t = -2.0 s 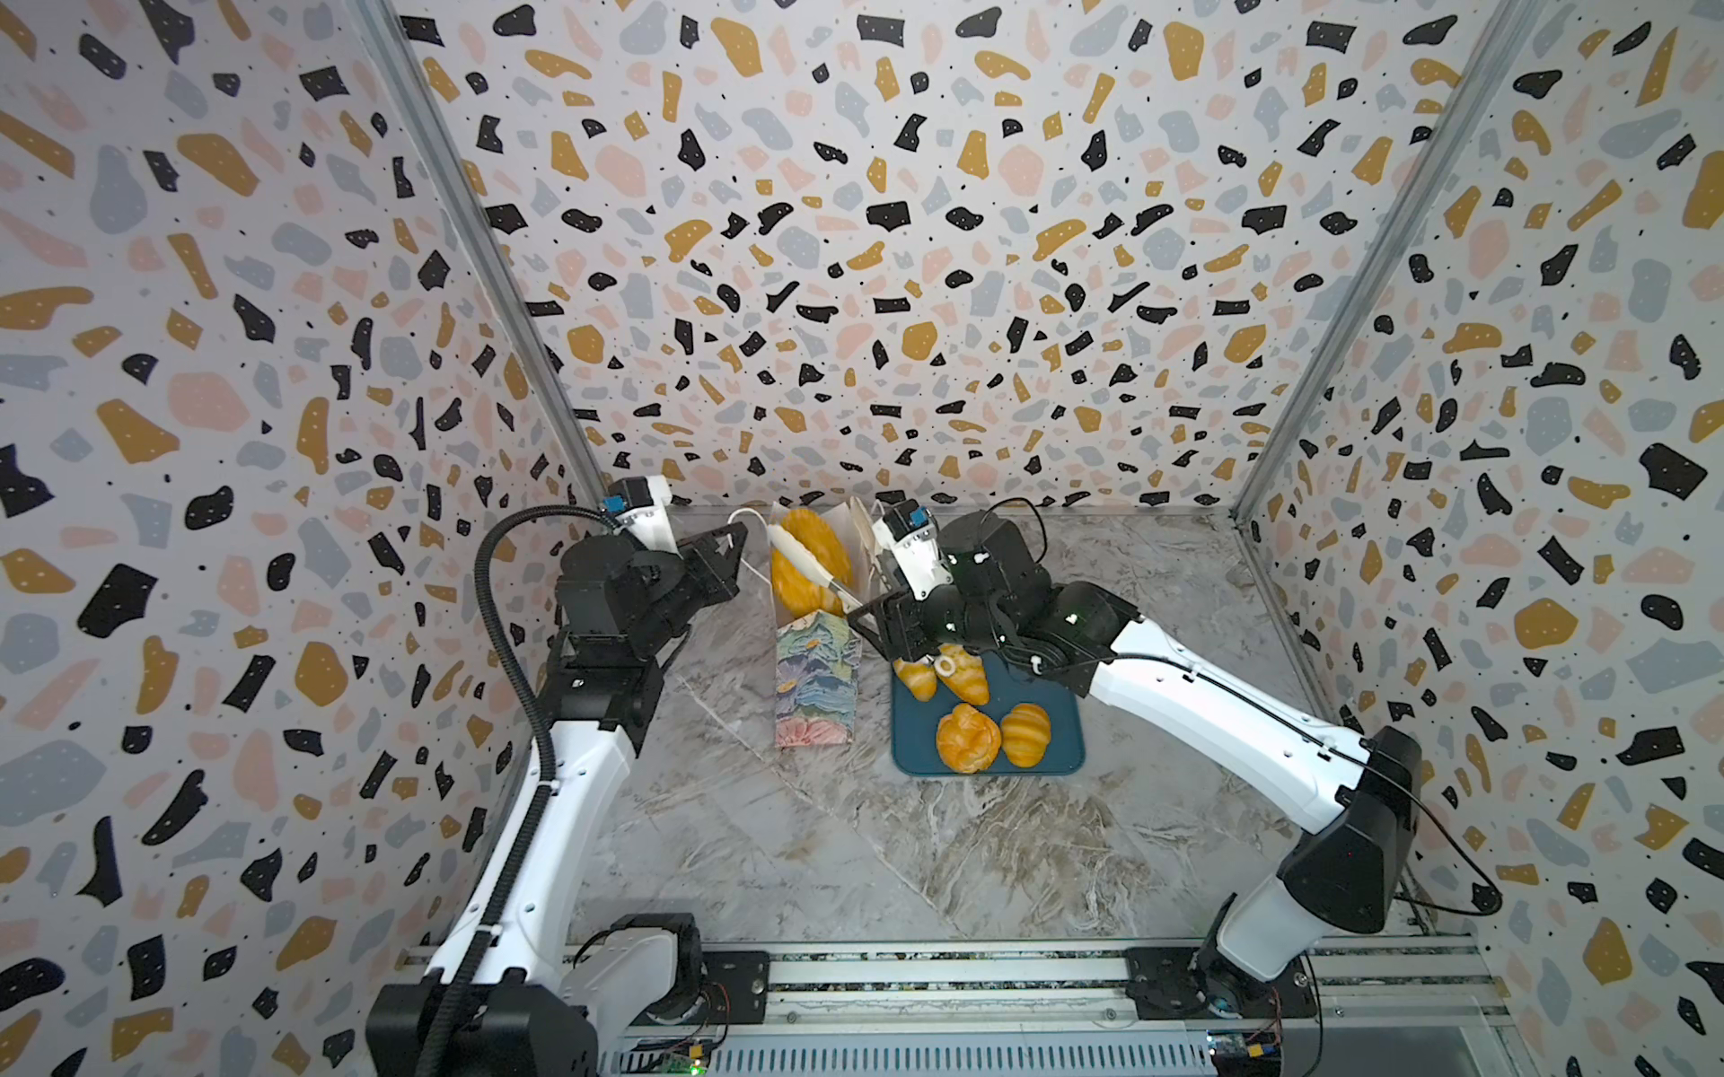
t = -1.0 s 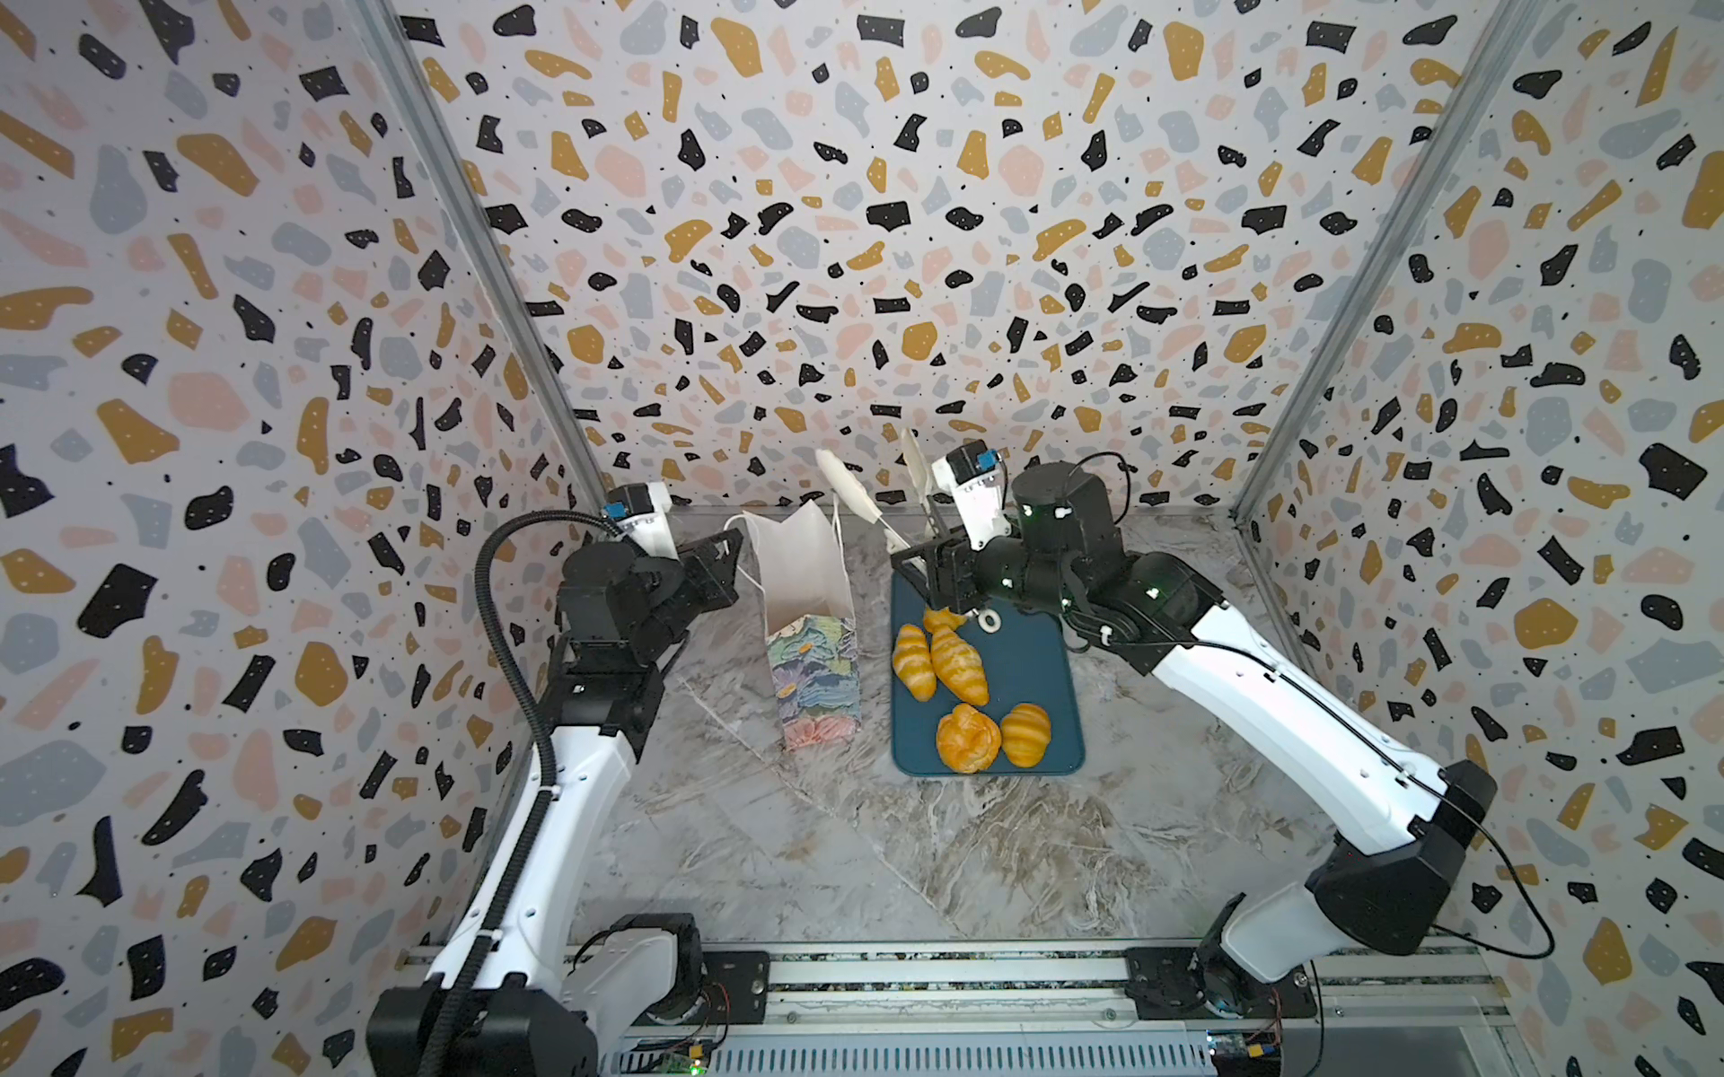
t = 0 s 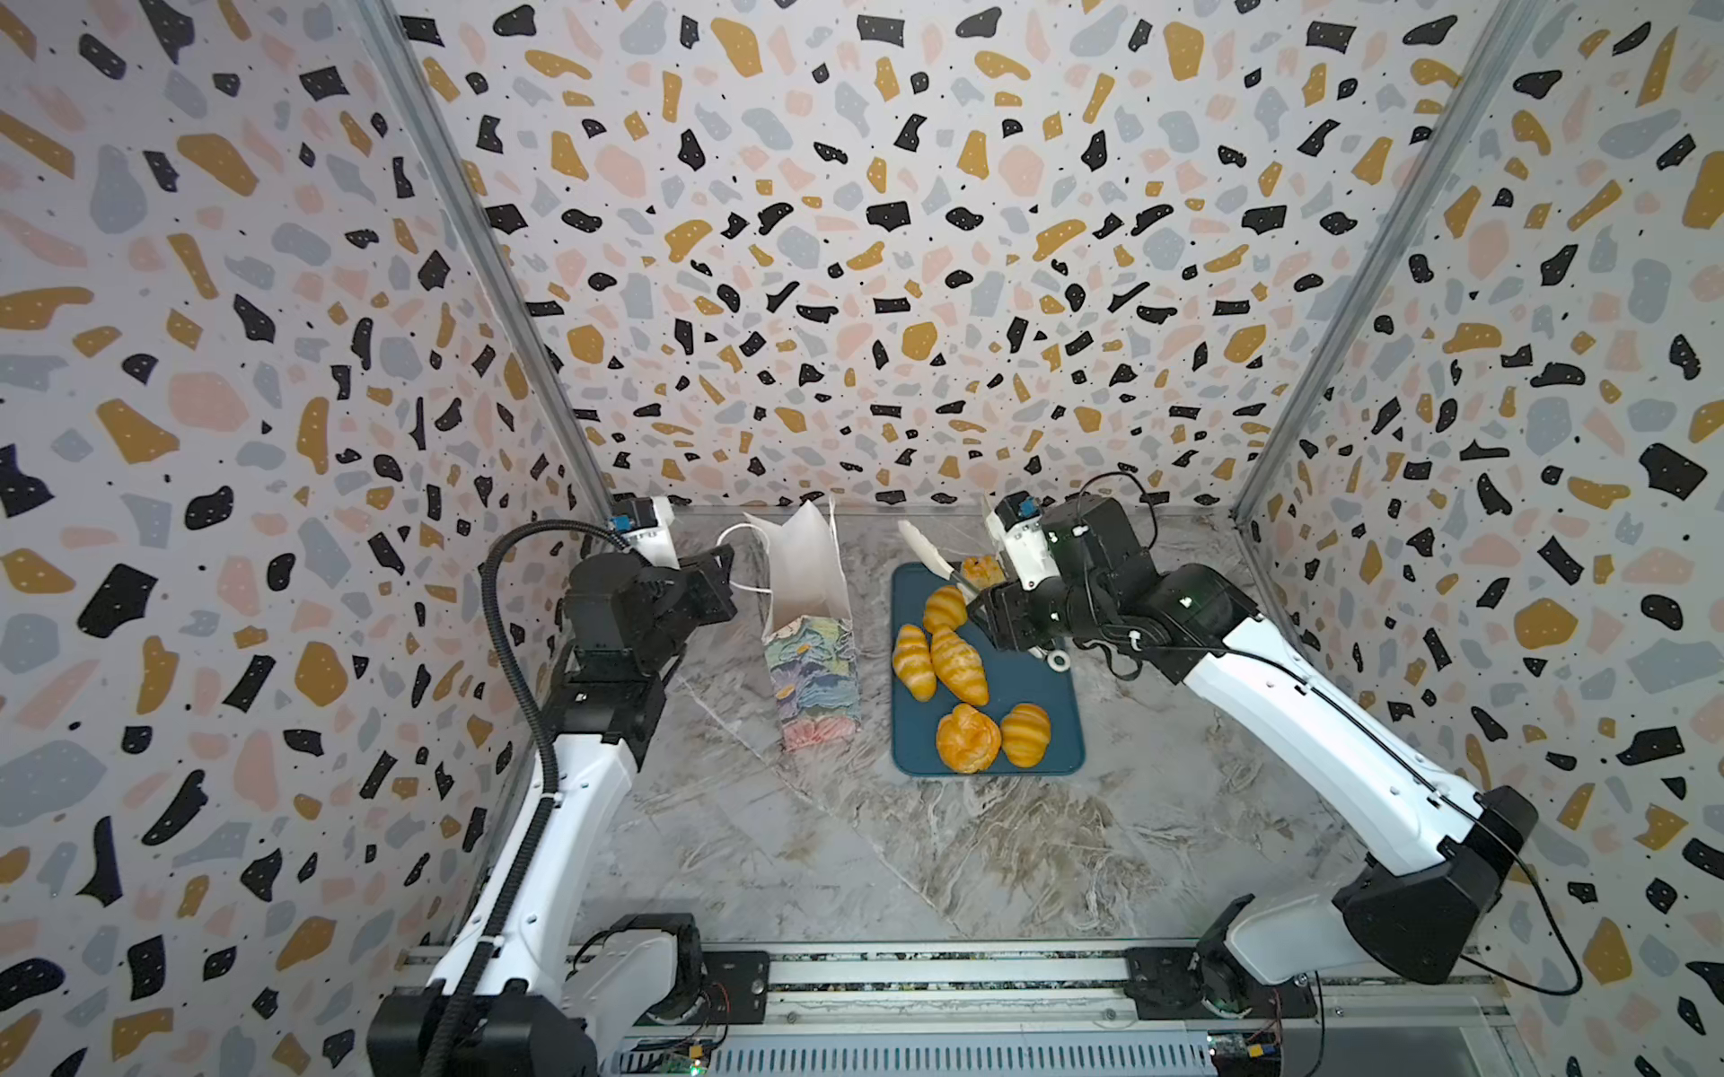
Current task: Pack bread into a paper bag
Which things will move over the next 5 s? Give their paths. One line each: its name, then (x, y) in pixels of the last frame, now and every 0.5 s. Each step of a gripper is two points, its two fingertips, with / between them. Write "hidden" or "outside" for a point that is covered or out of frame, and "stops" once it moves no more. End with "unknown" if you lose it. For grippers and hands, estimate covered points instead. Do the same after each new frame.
long striped croissant: (959, 668) (959, 668) (959, 668) (959, 668) (959, 668) (959, 668) (959, 668) (959, 668) (961, 659) (964, 649) (967, 622)
right gripper: (900, 528)/(986, 514) (907, 582)/(983, 562) (924, 625)/(994, 600) (929, 641)/(991, 611) (930, 654)/(984, 622) (933, 665)/(979, 633) (935, 673)/(978, 638) (937, 671)/(976, 640) (940, 661)/(980, 631) (943, 649)/(986, 619) (948, 630)/(989, 600)

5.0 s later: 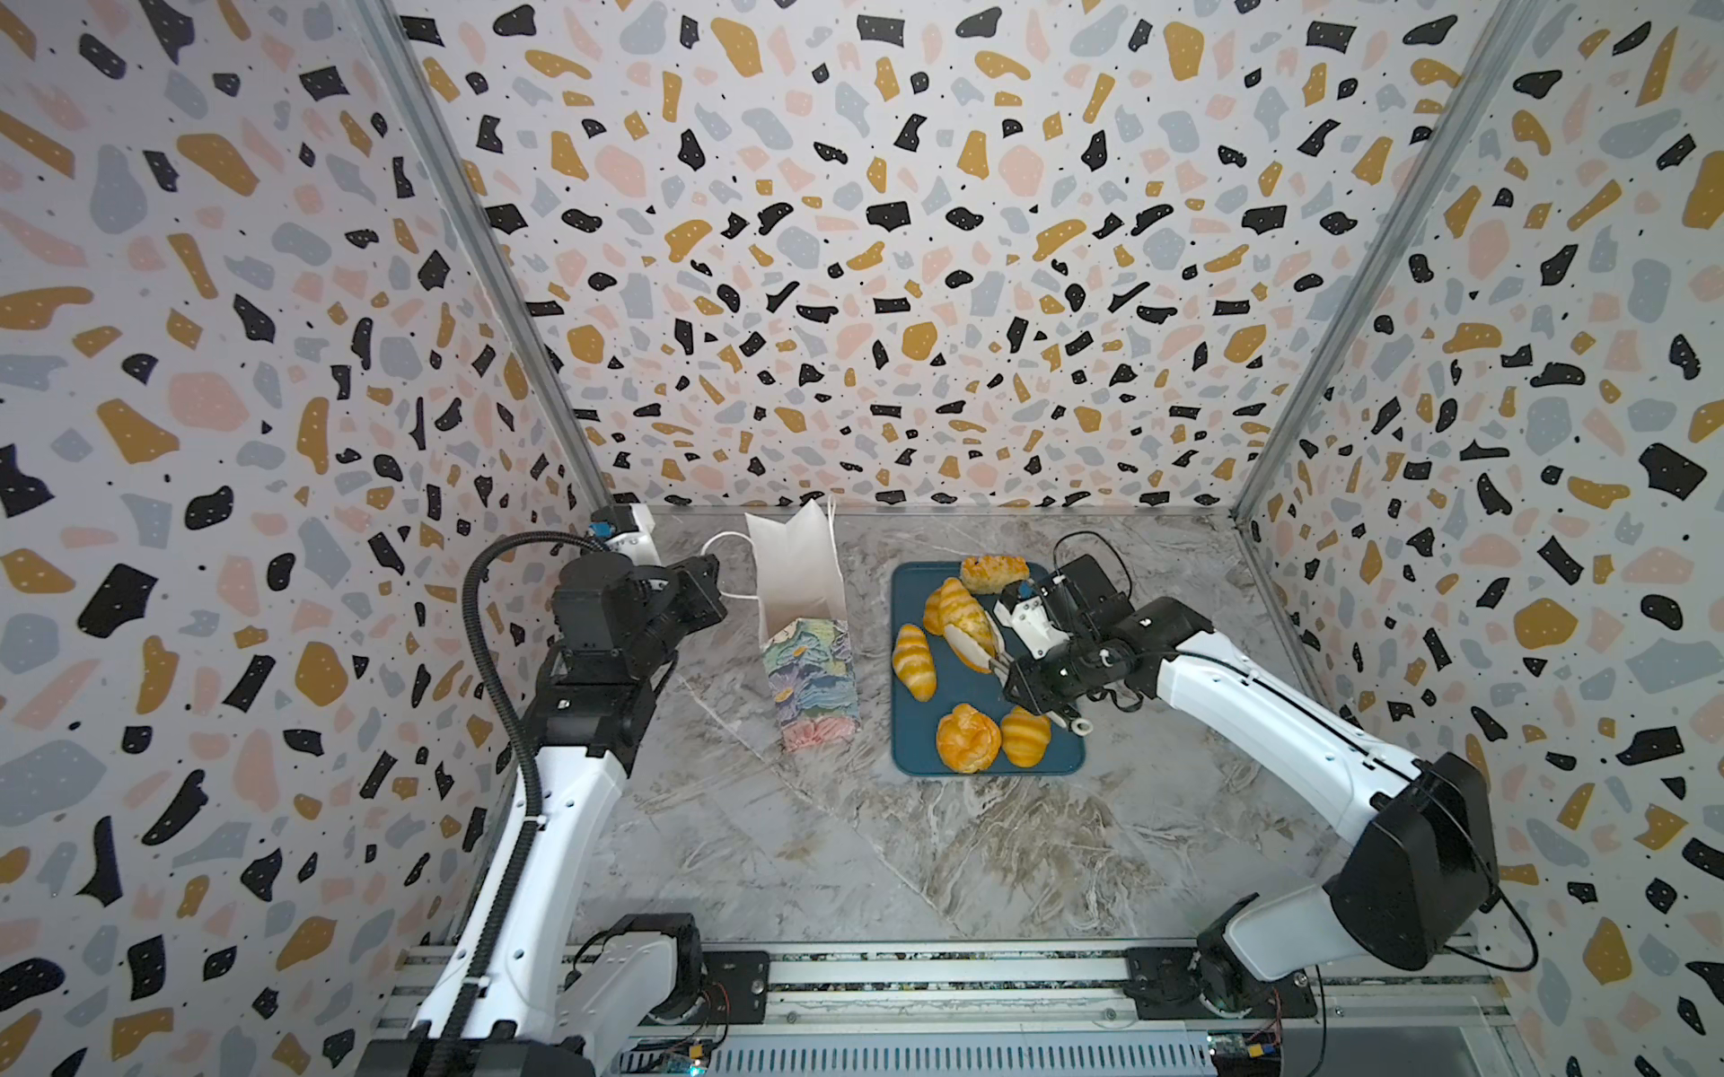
long striped croissant: (967, 622) (946, 563) (924, 506) (894, 478) (853, 475) (814, 488) (796, 488) (789, 477) (768, 519) (795, 543) (809, 543)
right gripper: (948, 630)/(989, 600) (926, 570)/(969, 547) (902, 512)/(948, 495) (869, 484)/(919, 470) (827, 480)/(878, 467) (789, 496)/(841, 480) (771, 499)/(823, 480) (762, 487)/(816, 468) (741, 530)/(794, 508) (769, 552)/(819, 527) (782, 551)/(833, 526)

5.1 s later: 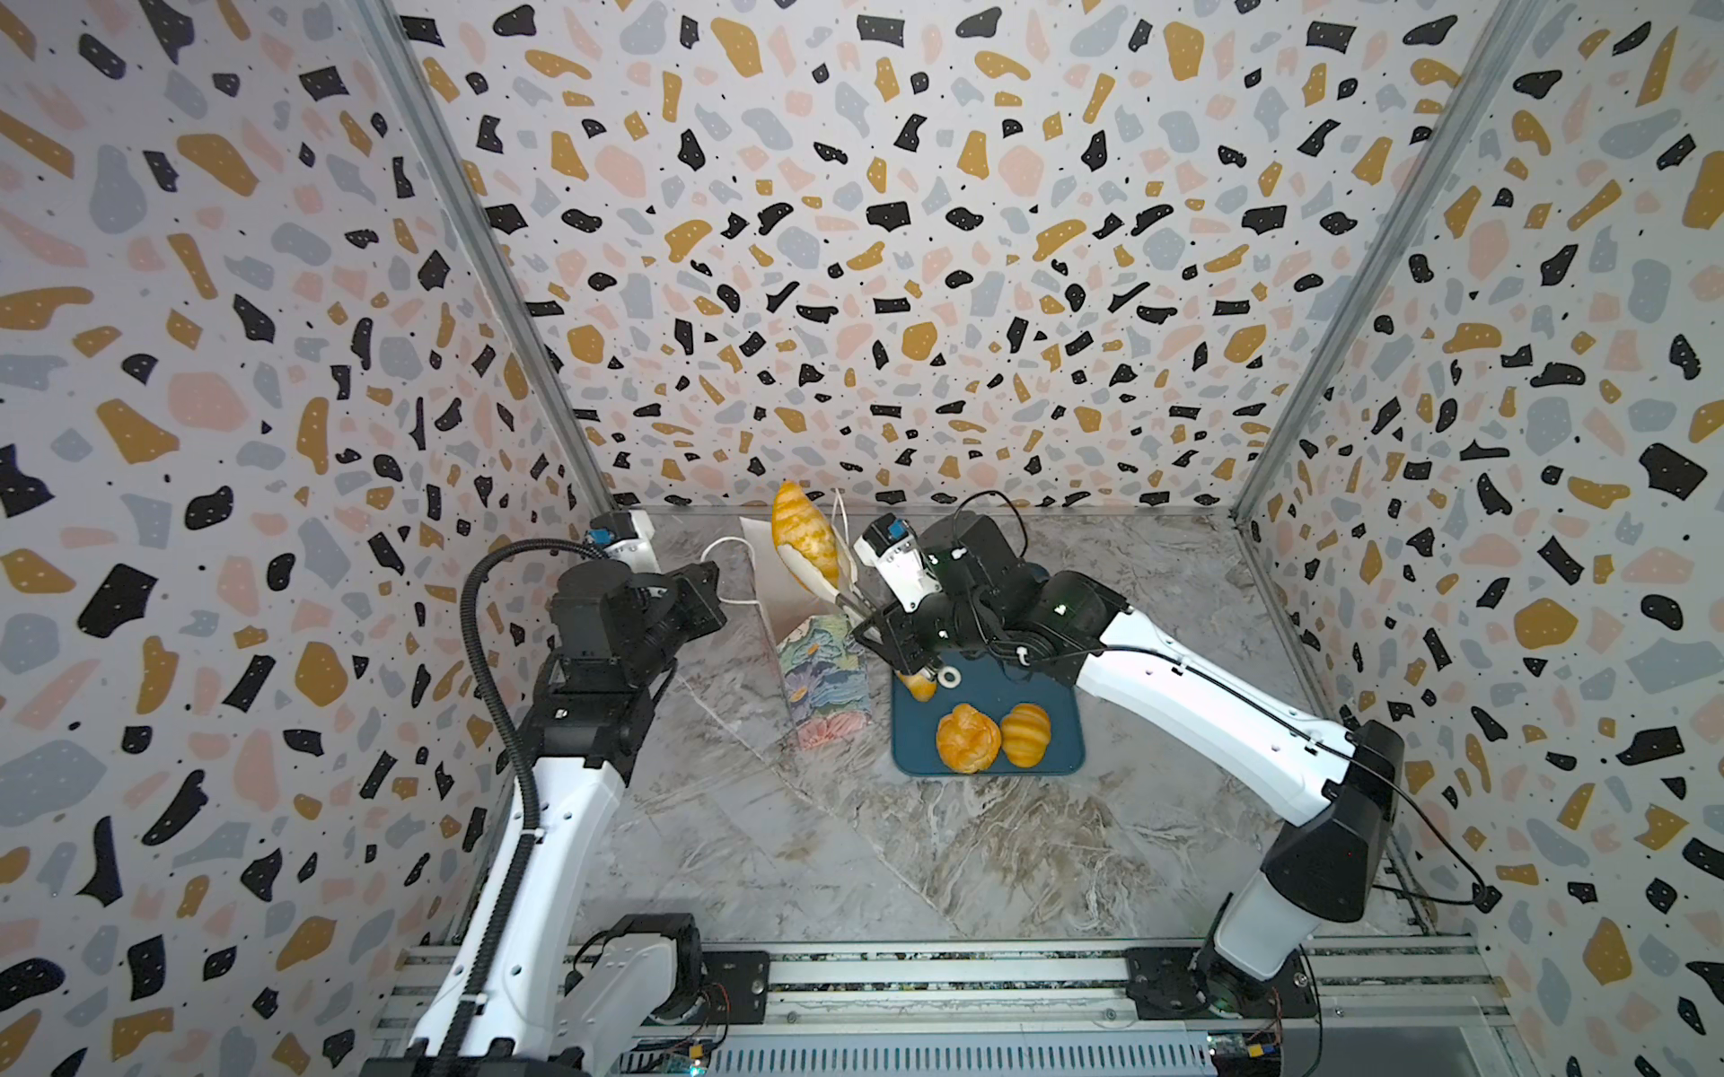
long striped croissant: (808, 541) (800, 606) stops
right gripper: (781, 549)/(832, 525) (779, 549)/(843, 517) (801, 516)/(861, 495) (857, 509)/(919, 494) (890, 539)/(949, 523) (899, 579)/(958, 561) (902, 615)/(961, 596) (900, 643)/(957, 624) (897, 655)/(952, 639) stops

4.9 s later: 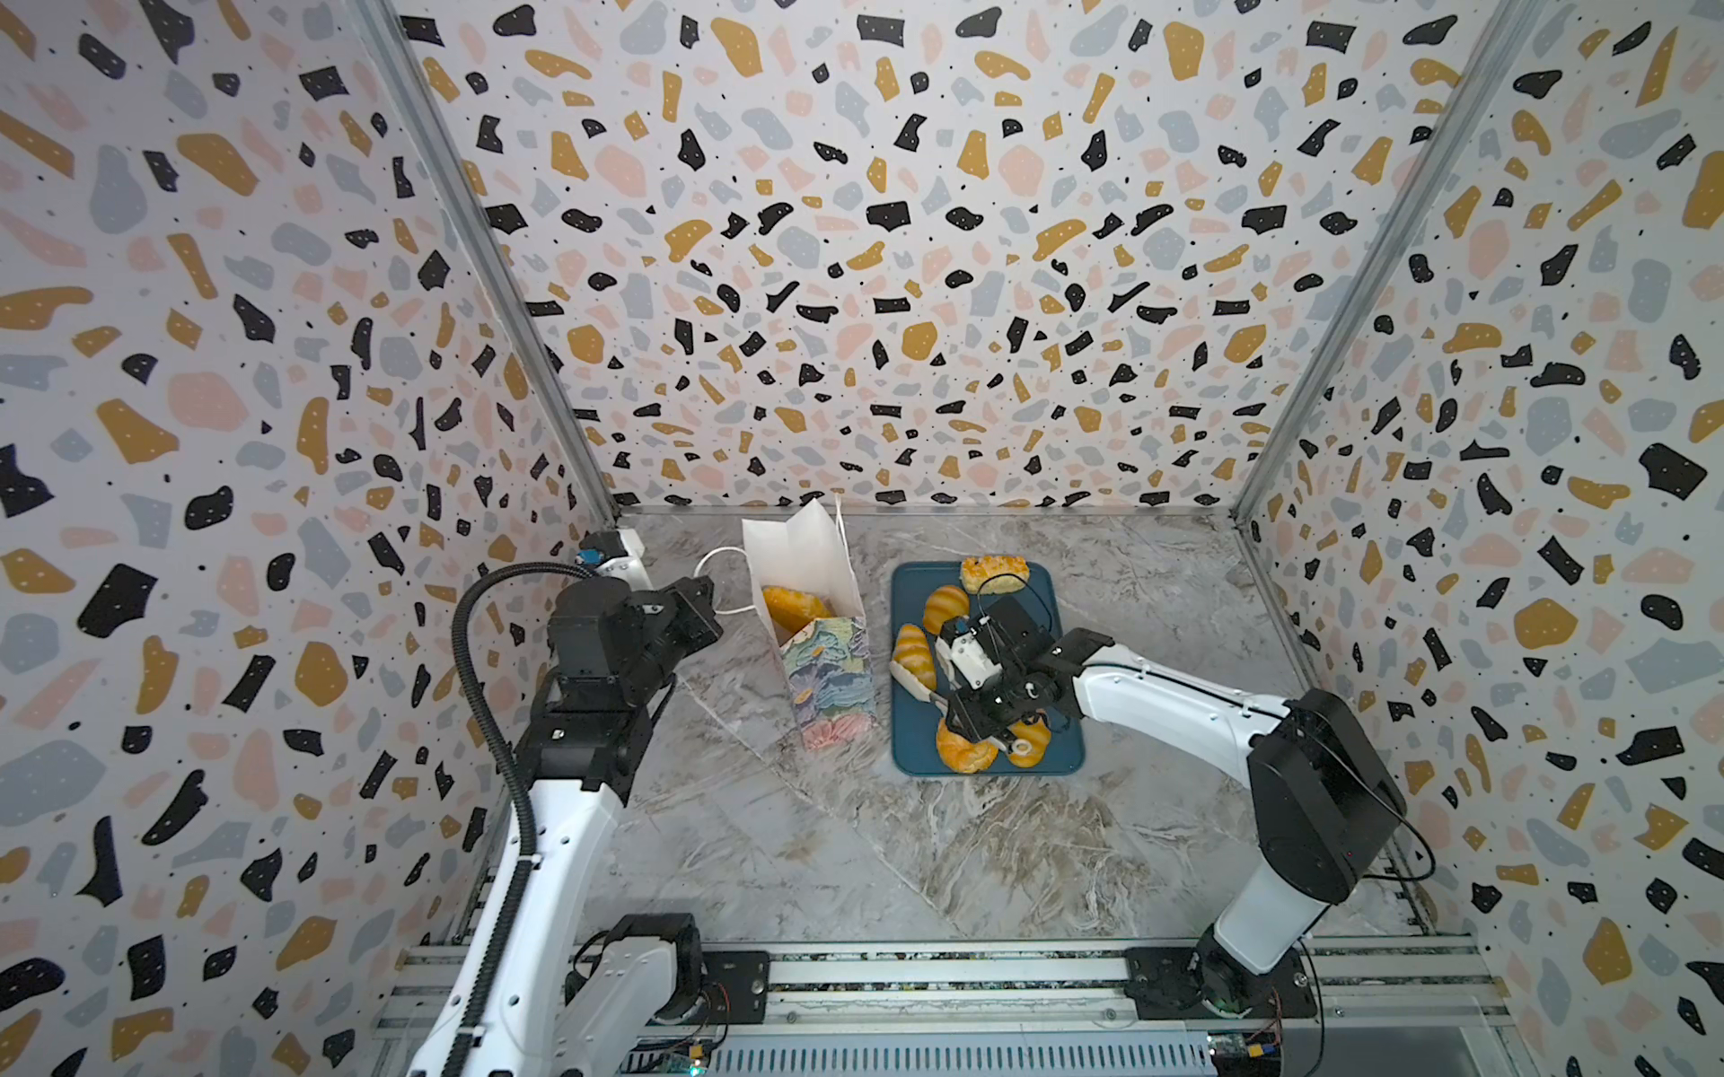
twisted golden bread roll: (913, 662) (915, 662) (917, 661) (921, 649) (923, 626) (926, 602) (924, 586) (924, 571) (921, 536) (912, 491) (883, 477)
right gripper: (894, 665)/(943, 644) (894, 665)/(934, 642) (896, 665)/(932, 644) (901, 654)/(936, 632) (903, 632)/(940, 613) (905, 609)/(944, 592) (902, 592)/(944, 578) (902, 576)/(944, 564) (900, 542)/(943, 532) (893, 496)/(936, 488) (865, 486)/(911, 476)

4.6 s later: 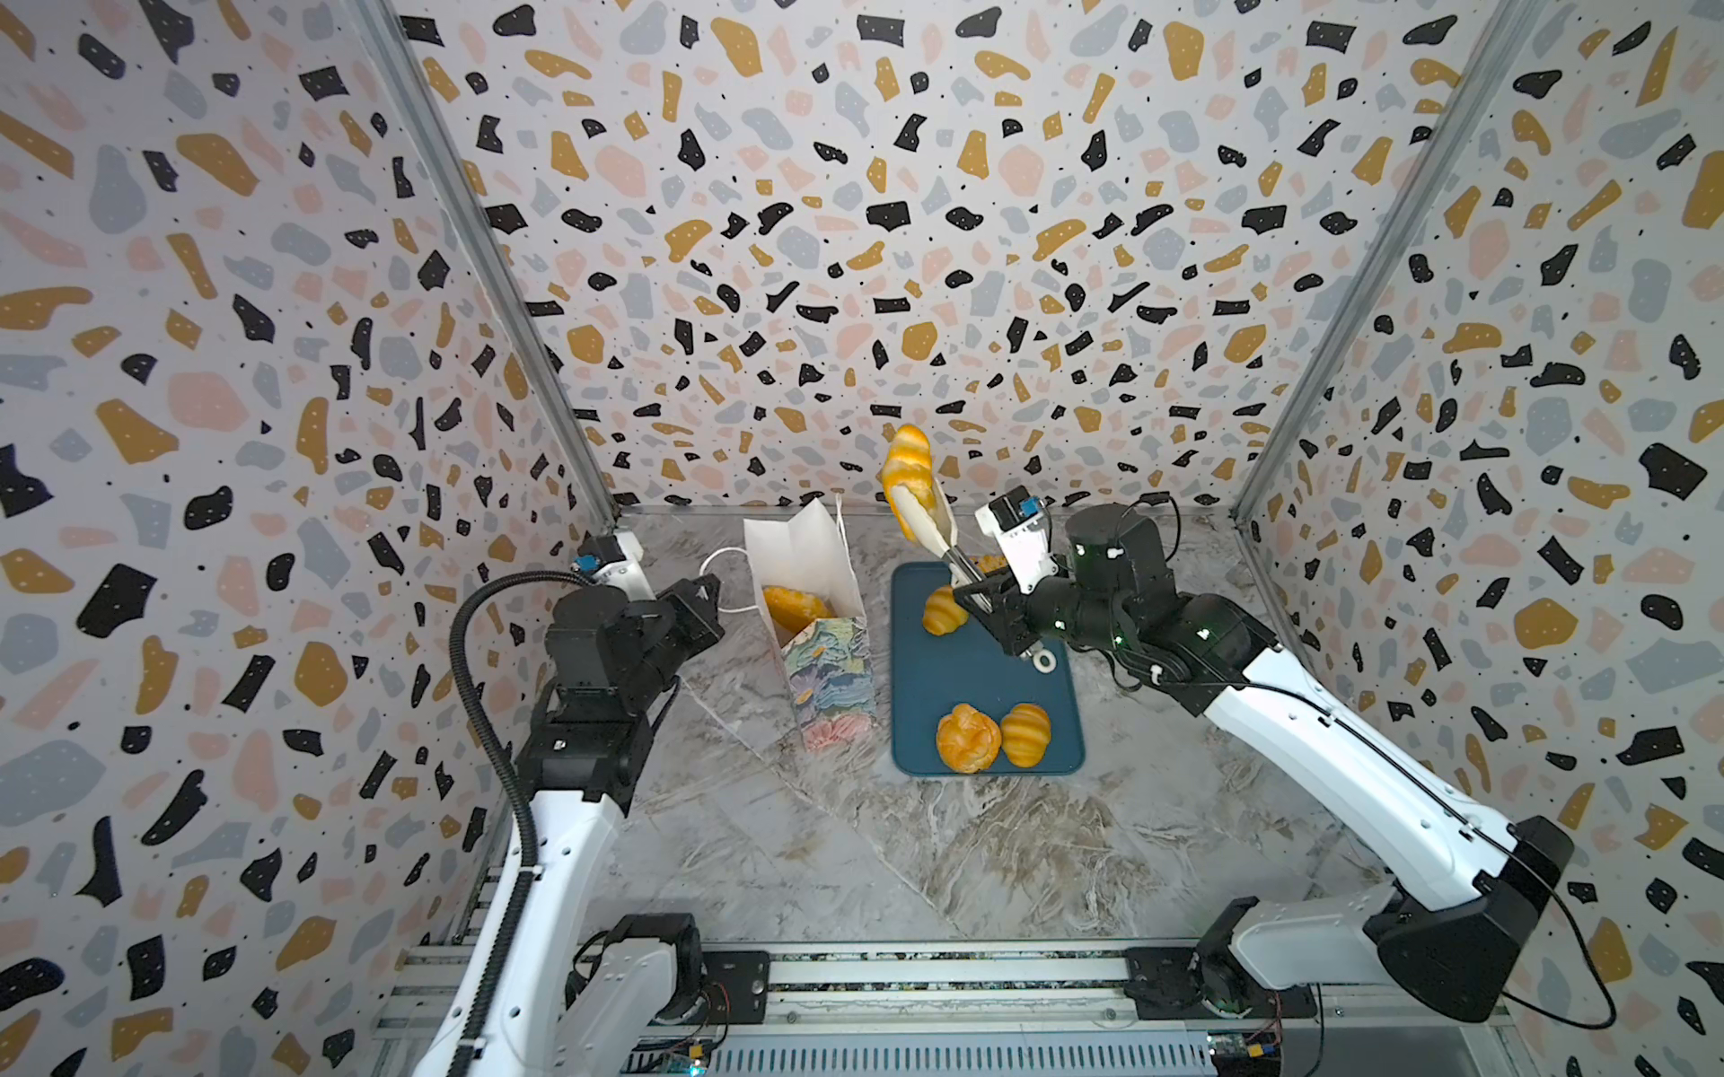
twisted golden bread roll: (910, 482) (876, 476) (840, 479) (795, 525) (800, 557) (802, 590) (805, 622) stops
right gripper: (892, 487)/(935, 479) (859, 486)/(905, 475) (824, 490)/(873, 477) (779, 538)/(822, 514) (784, 568)/(827, 547) (792, 556)/(845, 526) (800, 543)/(863, 506) (835, 547)/(898, 510) (880, 560)/(944, 531) (913, 586)/(977, 560) (921, 616)/(983, 591)

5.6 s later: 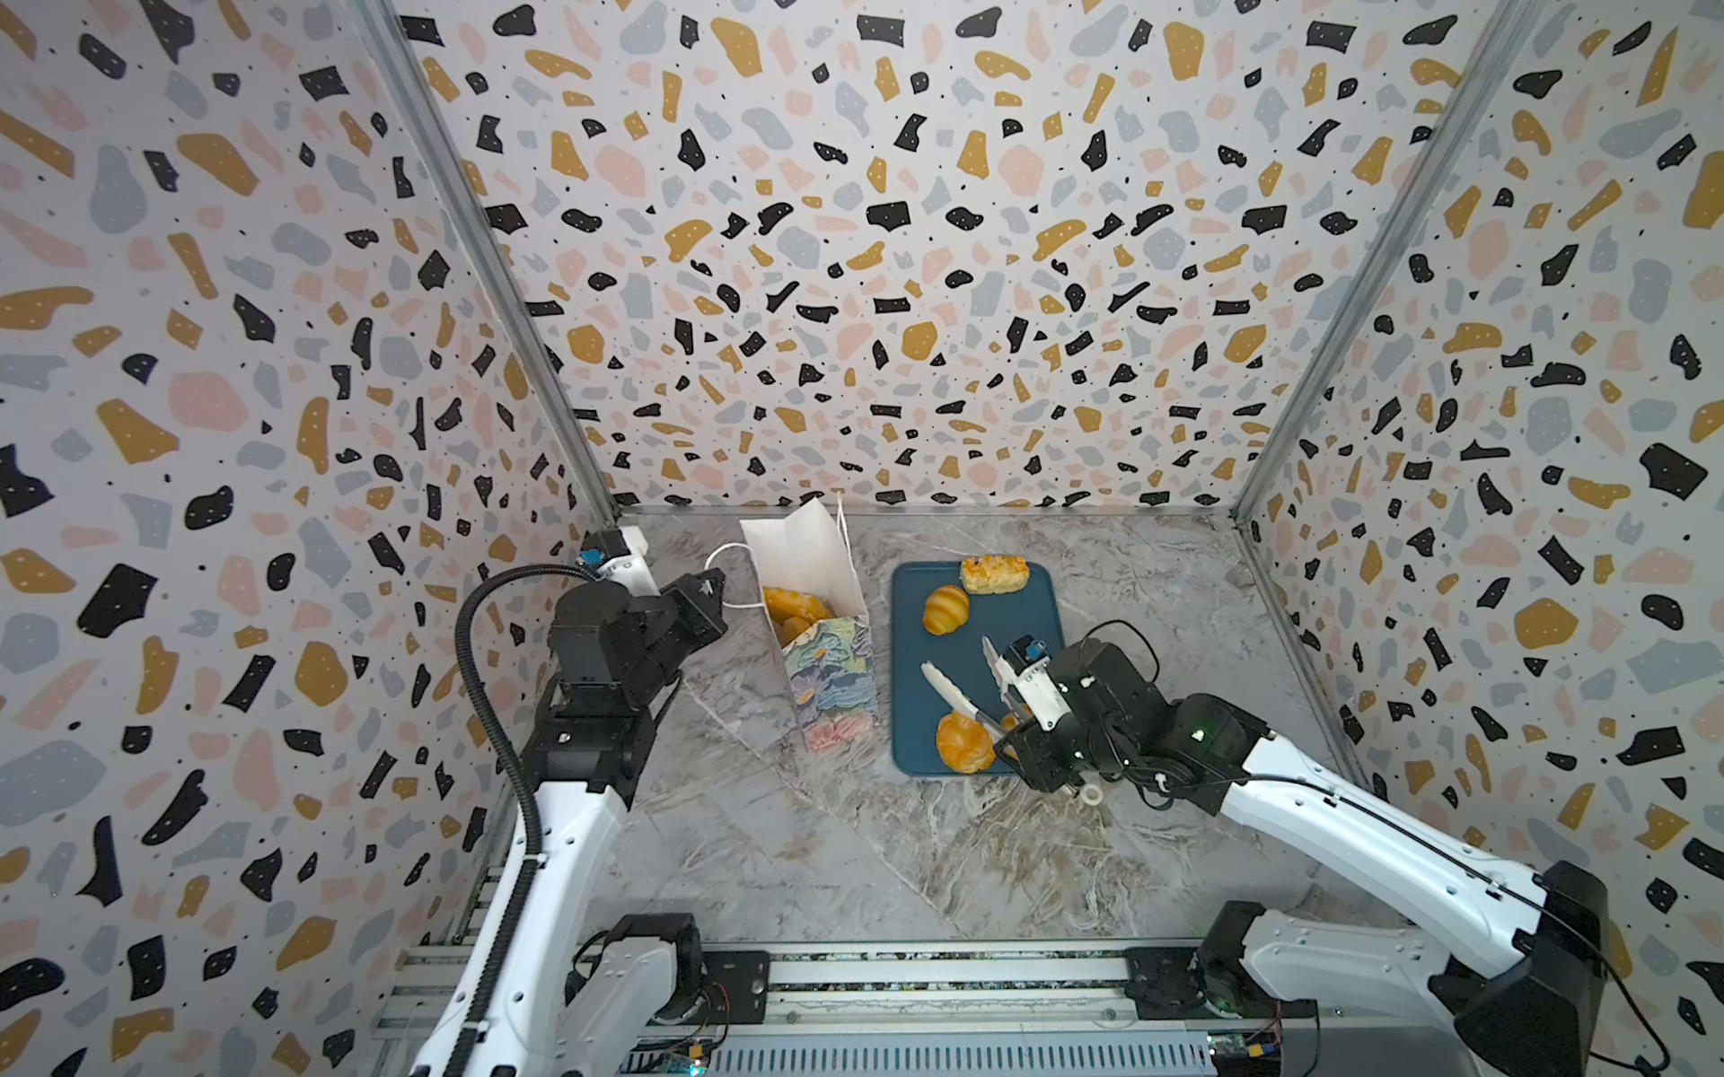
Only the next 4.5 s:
right gripper: (924, 665)/(983, 641) (929, 695)/(991, 665) (930, 709)/(991, 682) (931, 724)/(991, 700) (932, 734)/(990, 714) (932, 729)/(985, 712) stops

